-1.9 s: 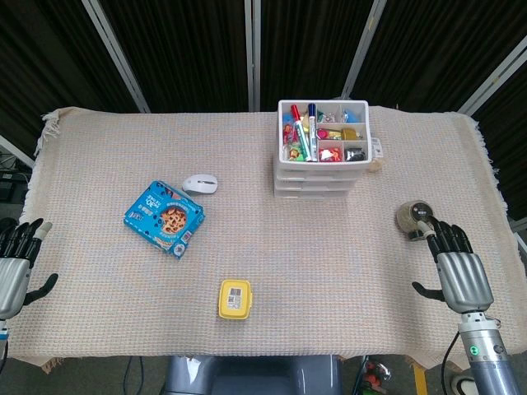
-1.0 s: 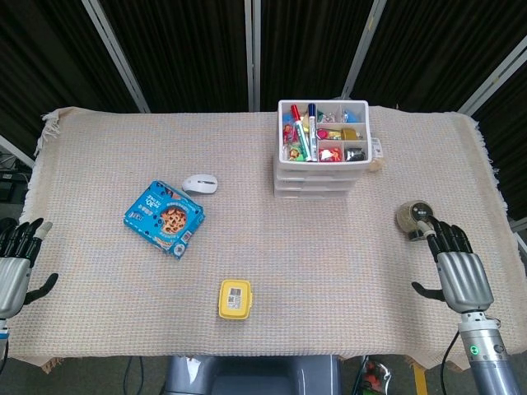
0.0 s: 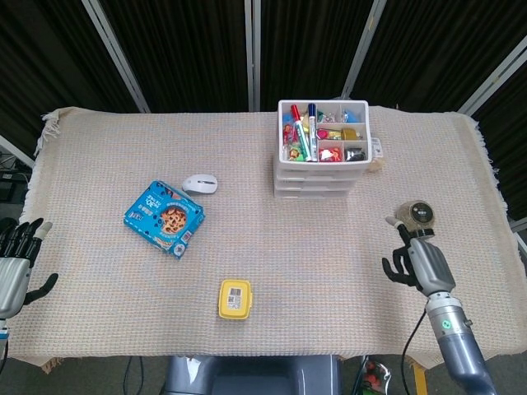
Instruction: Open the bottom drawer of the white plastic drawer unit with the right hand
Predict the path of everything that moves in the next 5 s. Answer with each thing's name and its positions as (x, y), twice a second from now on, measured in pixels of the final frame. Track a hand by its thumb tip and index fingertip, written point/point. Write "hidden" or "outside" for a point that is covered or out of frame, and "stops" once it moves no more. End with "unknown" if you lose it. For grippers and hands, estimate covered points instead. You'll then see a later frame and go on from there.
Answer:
clear plastic drawer: (312, 178) (312, 178) (312, 178) (312, 178) (312, 178) (312, 178) (312, 178) (312, 178) (311, 182) (310, 191) (310, 194)
right robot hand: (384, 260)/(388, 219) (332, 244)/(333, 218) (315, 225)/(315, 208) (305, 208)/(307, 195) (302, 202)/(304, 191) (304, 200)/(305, 189) (304, 198)/(305, 188) (302, 198)/(303, 189) (301, 205)/(301, 196) (301, 220)/(299, 209) (304, 231)/(300, 218)

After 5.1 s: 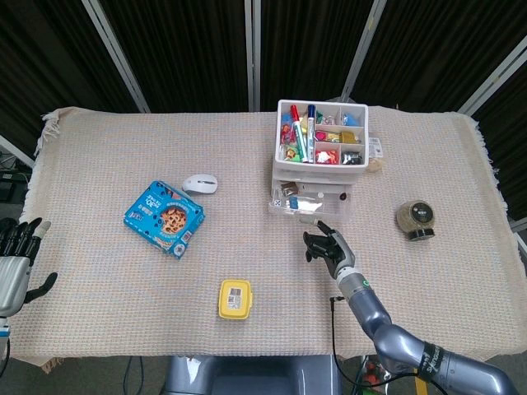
clear plastic drawer: (310, 194) (310, 194) (310, 194) (310, 194) (309, 195) (306, 195) (305, 195) (305, 196) (305, 197) (304, 207) (302, 213)
small white round piece: (320, 195) (320, 195) (320, 195) (320, 195) (319, 195) (316, 196) (314, 196) (314, 197) (315, 197) (313, 209) (310, 216)
right robot hand: (305, 234)/(301, 220) (319, 239)/(328, 210) (361, 254)/(365, 212) (361, 244)/(362, 209) (355, 237)/(354, 207) (348, 236)/(347, 209) (345, 234)/(344, 209) (341, 233)/(348, 200) (334, 238)/(339, 211) (332, 244)/(335, 223) (330, 251)/(332, 228)

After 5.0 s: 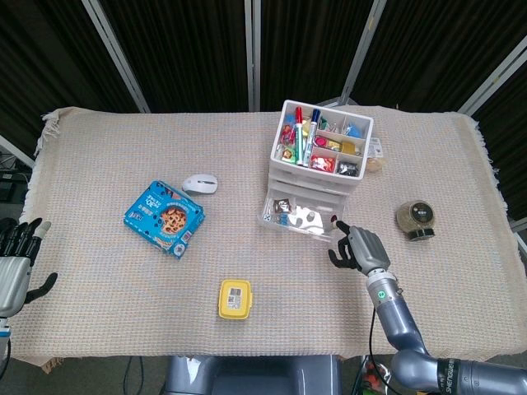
small white round piece: (310, 216) (310, 216) (310, 216) (310, 216) (310, 216) (310, 216) (310, 216) (310, 216) (317, 211) (355, 211) (393, 224)
right robot hand: (330, 251)/(332, 228) (321, 249)/(323, 211) (320, 226)/(323, 203) (314, 228)/(316, 206) (311, 223)/(315, 207) (311, 222)/(315, 211) (311, 222)/(314, 212) (310, 221)/(314, 212) (317, 216)/(322, 207) (354, 216)/(355, 207) (395, 229)/(396, 222)

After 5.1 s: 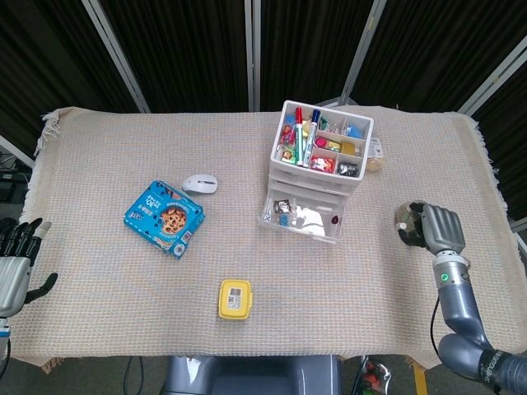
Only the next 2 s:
small white round piece: (399, 226) (415, 222) (427, 211) stops
right robot hand: (400, 230)/(402, 225) (416, 227)/(417, 221) (425, 216)/(429, 210) (427, 217)/(431, 211) (429, 219)/(438, 191)

